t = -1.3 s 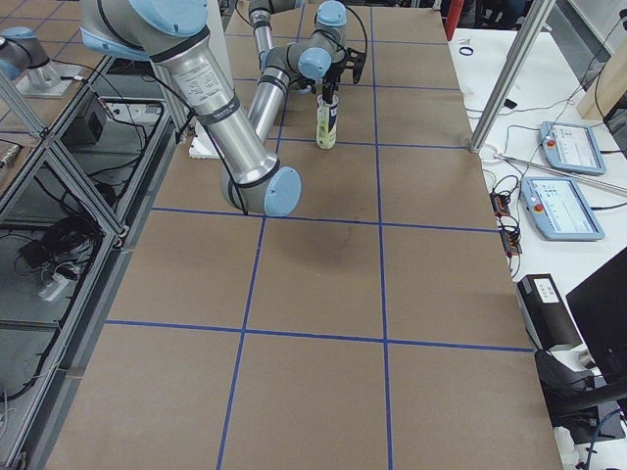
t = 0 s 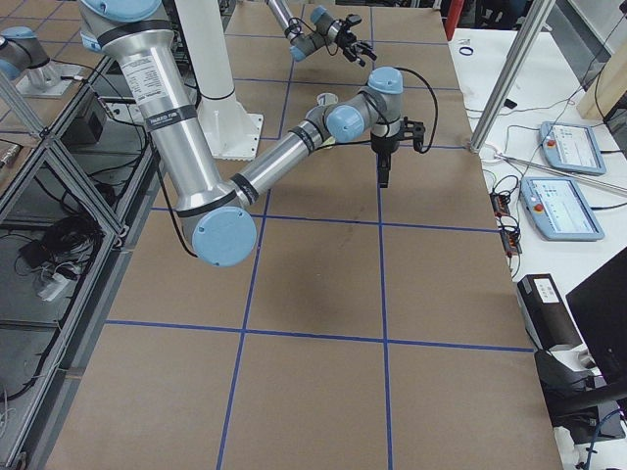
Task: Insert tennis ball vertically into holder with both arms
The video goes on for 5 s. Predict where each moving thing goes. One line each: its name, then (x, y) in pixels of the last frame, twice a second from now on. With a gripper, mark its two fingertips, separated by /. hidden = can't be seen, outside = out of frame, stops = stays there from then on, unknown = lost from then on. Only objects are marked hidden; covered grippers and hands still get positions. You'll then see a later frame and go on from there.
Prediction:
robot's left gripper: (375, 60)/(364, 66) (386, 42)/(380, 49) (377, 22)/(372, 31) (368, 11)/(365, 18) (360, 6)/(360, 13) (354, 2)/(352, 9) (352, 3)/(348, 10) (350, 4)/(346, 11) (350, 4)/(345, 11) (351, 5)/(346, 12) (355, 6)/(351, 13)
robot's right gripper: (384, 165)/(383, 186) (406, 202)/(407, 225) (407, 239)/(411, 265) (392, 261)/(396, 290) (384, 266)/(387, 295) (383, 269)/(386, 298) (380, 276)/(384, 306) (378, 278)/(381, 308) (377, 270)/(381, 300) (370, 270)/(374, 301) (368, 272)/(371, 303)

